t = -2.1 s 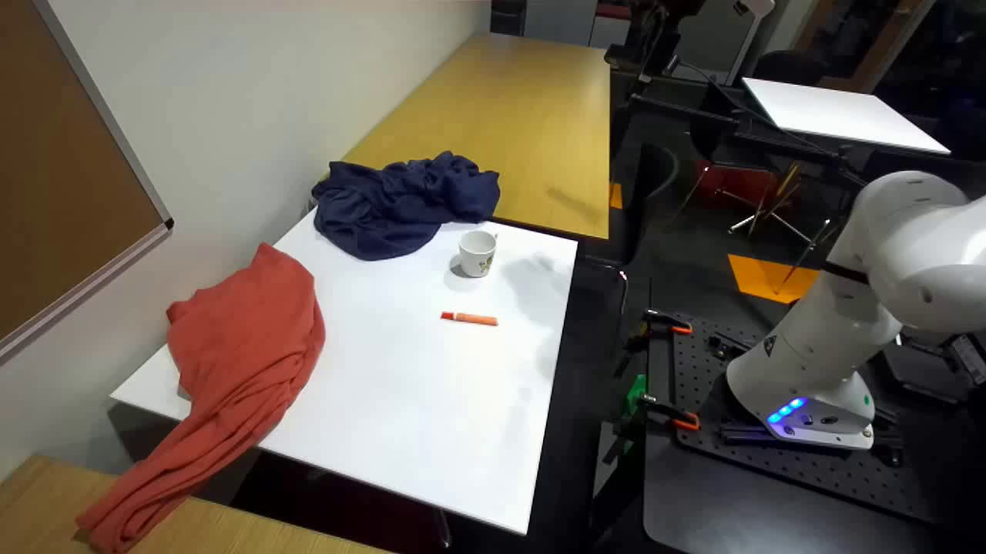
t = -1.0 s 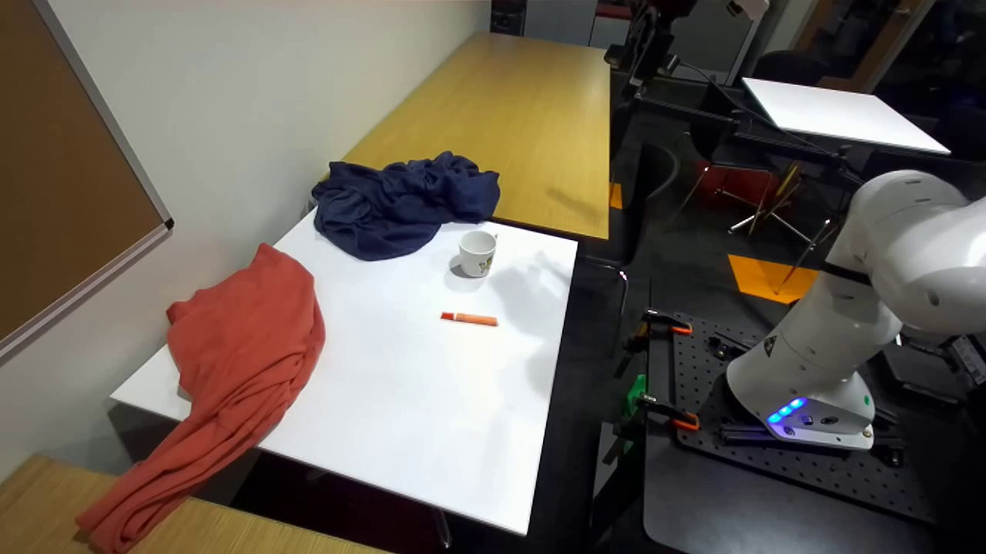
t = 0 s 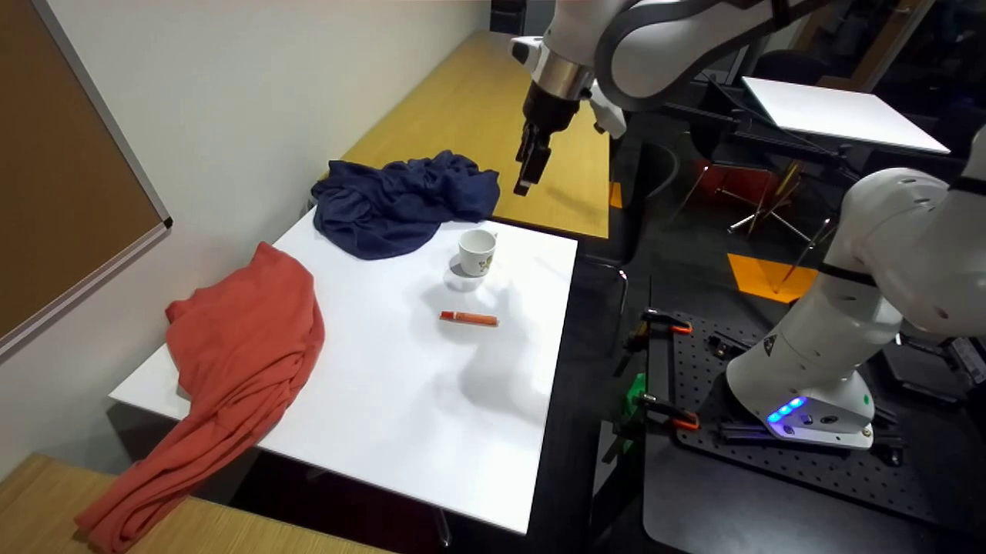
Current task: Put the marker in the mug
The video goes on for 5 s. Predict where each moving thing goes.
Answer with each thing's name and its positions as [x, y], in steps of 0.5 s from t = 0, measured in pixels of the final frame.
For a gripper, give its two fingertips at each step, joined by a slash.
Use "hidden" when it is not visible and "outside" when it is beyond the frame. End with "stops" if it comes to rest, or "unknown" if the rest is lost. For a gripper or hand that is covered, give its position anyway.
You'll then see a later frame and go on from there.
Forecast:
gripper: [519, 161]/[519, 191] [509, 209]/[509, 239] [509, 209]/[509, 238] [504, 229]/[506, 259] [495, 265]/[495, 298] [489, 286]/[488, 319] [479, 291]/[475, 323] [473, 291]/[468, 321] [472, 298]/[467, 328] [472, 303]/[467, 328] [470, 313]/[468, 320]

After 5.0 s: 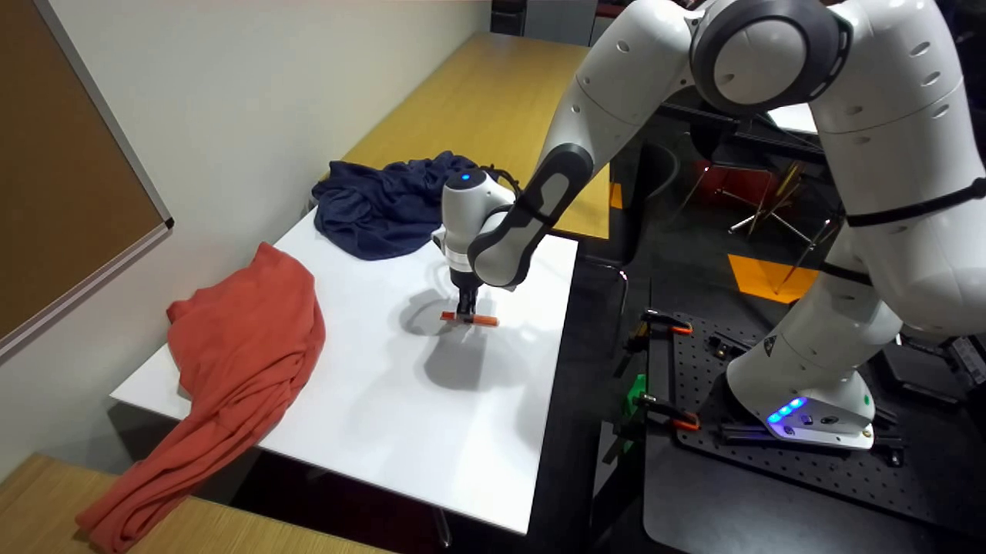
orange marker: [468, 319] [467, 313] [459, 265] [461, 214] [462, 212] hidden hidden hidden hidden hidden hidden
gripper: [470, 313]/[468, 320] [468, 310]/[467, 315] [459, 263]/[456, 268] [462, 210]/[457, 214] [461, 205]/[456, 208] [459, 188]/[452, 191] [470, 194]/[463, 195] [488, 202]/[482, 203] [487, 210]/[481, 210] [484, 214]/[477, 214] [492, 211]/[469, 211]

